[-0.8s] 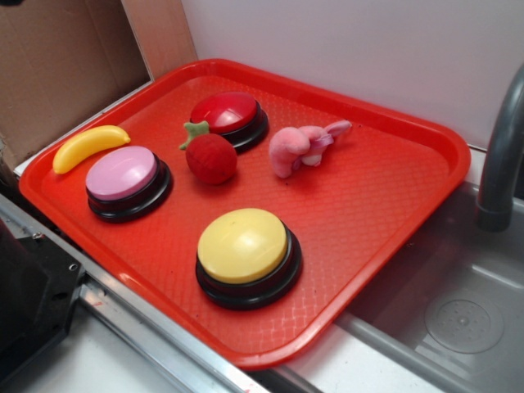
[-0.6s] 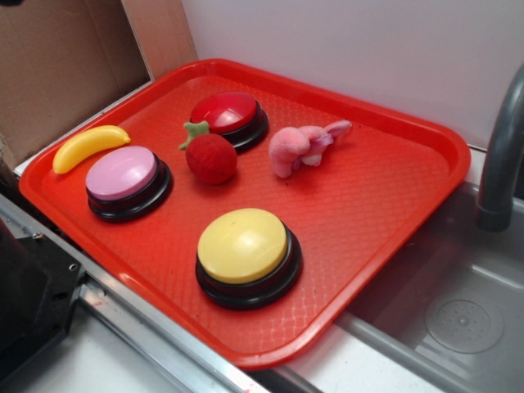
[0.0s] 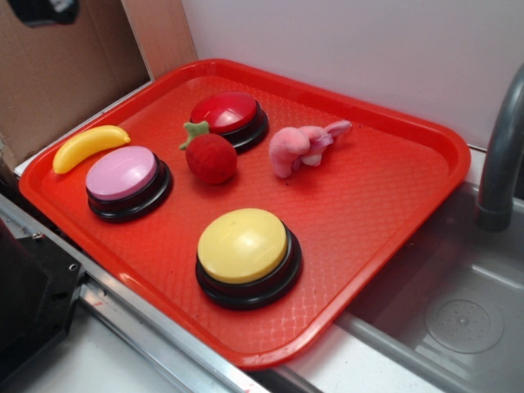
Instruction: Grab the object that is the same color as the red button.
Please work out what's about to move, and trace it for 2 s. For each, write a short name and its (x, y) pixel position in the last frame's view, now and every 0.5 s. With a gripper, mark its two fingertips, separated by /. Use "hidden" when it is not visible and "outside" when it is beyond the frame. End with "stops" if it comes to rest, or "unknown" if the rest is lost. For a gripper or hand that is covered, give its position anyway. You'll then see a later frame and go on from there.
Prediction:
robot's right gripper: (2, 26)/(67, 20) (88, 76)/(158, 42) (193, 154)/(238, 118) (211, 186)/(255, 154) (215, 182)/(250, 159)

